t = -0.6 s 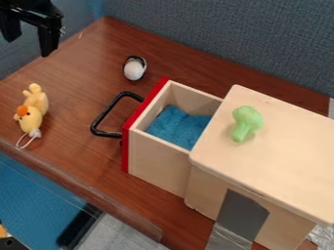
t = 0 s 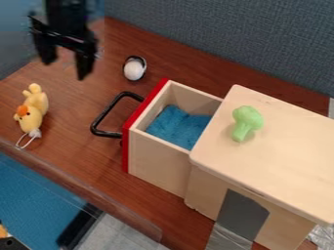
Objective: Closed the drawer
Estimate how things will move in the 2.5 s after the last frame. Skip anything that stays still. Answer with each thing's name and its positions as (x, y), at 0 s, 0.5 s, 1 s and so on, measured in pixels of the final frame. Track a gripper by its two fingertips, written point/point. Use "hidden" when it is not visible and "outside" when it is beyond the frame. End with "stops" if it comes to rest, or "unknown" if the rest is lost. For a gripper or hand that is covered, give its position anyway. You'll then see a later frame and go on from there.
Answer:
wooden drawer with red front and black handle: (165, 137) (165, 137) (165, 137) (203, 151) (226, 160) (235, 164)
black robot gripper: (47, 64)/(82, 79) (72, 100)/(106, 115) (93, 127)/(116, 138) (134, 137)/(143, 141) (150, 139)/(163, 145) (151, 132)/(173, 144)

